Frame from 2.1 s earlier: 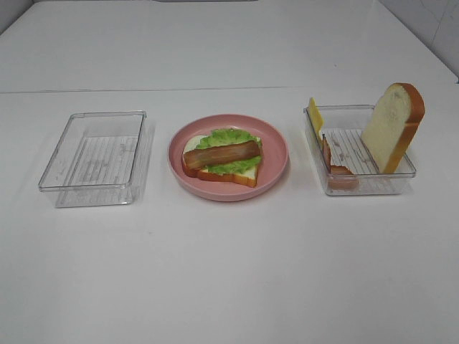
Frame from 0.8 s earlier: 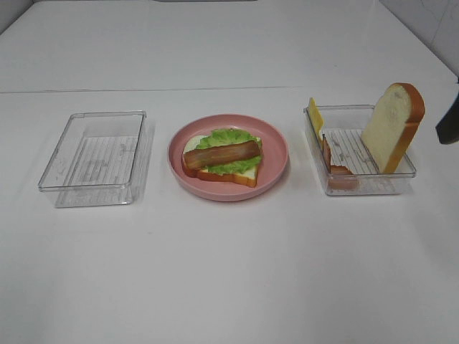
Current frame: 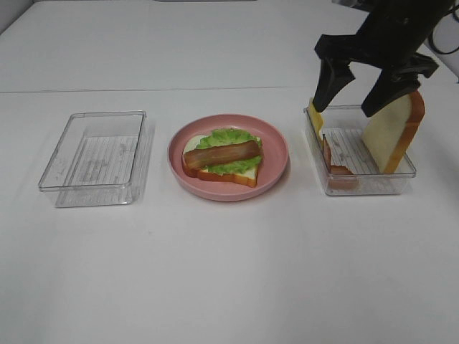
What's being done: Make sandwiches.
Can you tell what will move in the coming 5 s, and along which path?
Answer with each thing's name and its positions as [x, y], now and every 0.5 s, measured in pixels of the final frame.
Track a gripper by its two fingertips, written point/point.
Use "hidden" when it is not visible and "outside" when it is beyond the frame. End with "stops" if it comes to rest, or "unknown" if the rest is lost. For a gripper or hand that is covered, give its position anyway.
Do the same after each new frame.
bacon strip: [335, 168] [335, 168] [335, 168] [336, 168] [333, 159] [299, 118] [230, 87] [187, 97] [206, 127] [222, 143] [231, 147]
black robot gripper: [318, 111]/[368, 115] [313, 131]/[349, 134] [311, 147]/[336, 148] [319, 150]/[334, 151] [323, 143]/[327, 143] [299, 100]/[302, 101] [238, 67]/[242, 70] [195, 81]/[198, 84] [222, 121]/[226, 122] [238, 136]/[248, 136] [231, 133]/[272, 136]

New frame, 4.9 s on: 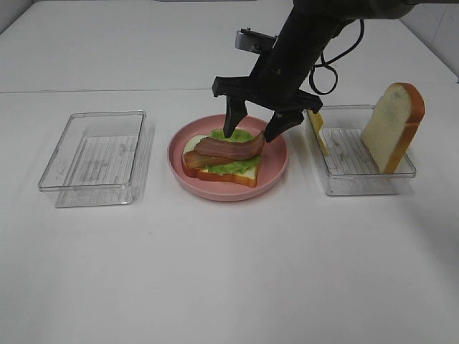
yellow cheese slice: [317, 125] [317, 125] [317, 125] [317, 125] [317, 125] [318, 125] [317, 117] [315, 94] [284, 106] [245, 128] [214, 148]
black robot gripper: [227, 137]/[268, 141] [256, 105]/[301, 104] [282, 88]/[329, 83] [299, 107]/[335, 103] [303, 117]/[331, 112] [308, 118]/[326, 115] [313, 111]/[320, 109] [312, 87]/[317, 85] [286, 97]/[290, 97] [253, 117]/[257, 117] [225, 134]/[232, 135]

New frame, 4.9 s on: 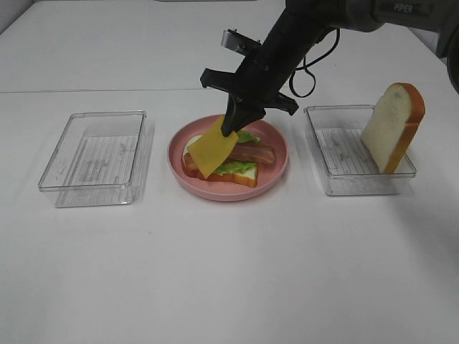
yellow cheese slice: [212, 147] [224, 153] stops
white bread slice: [393, 128] [393, 128] [393, 128] [393, 128] [393, 128] [393, 128] [393, 126] [390, 109] [333, 74] [235, 81] [219, 109]
black robot gripper: [224, 134]/[228, 135] [228, 135]/[254, 138] [235, 113]/[278, 113] [302, 32]/[353, 29] [393, 29]/[450, 33] [385, 86]/[438, 91] [387, 109]/[425, 110] [395, 93]/[417, 86] [343, 57]/[368, 53] [246, 65]/[271, 64] [231, 94]/[253, 95]

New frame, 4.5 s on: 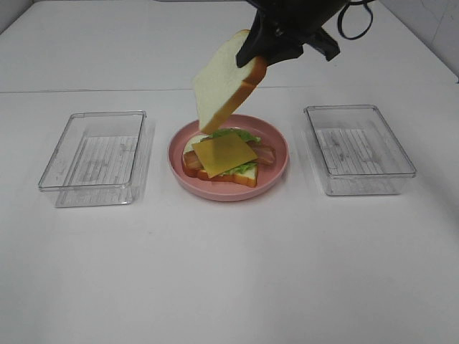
white bread slice: [229, 82] [219, 111] [212, 137] [219, 144] stops
black robot gripper: [240, 66]/[264, 64] [230, 96]/[252, 98] [221, 123]/[245, 129] [227, 119]/[271, 133] [274, 94]/[329, 99] [312, 74]/[373, 70] outside outside outside outside outside

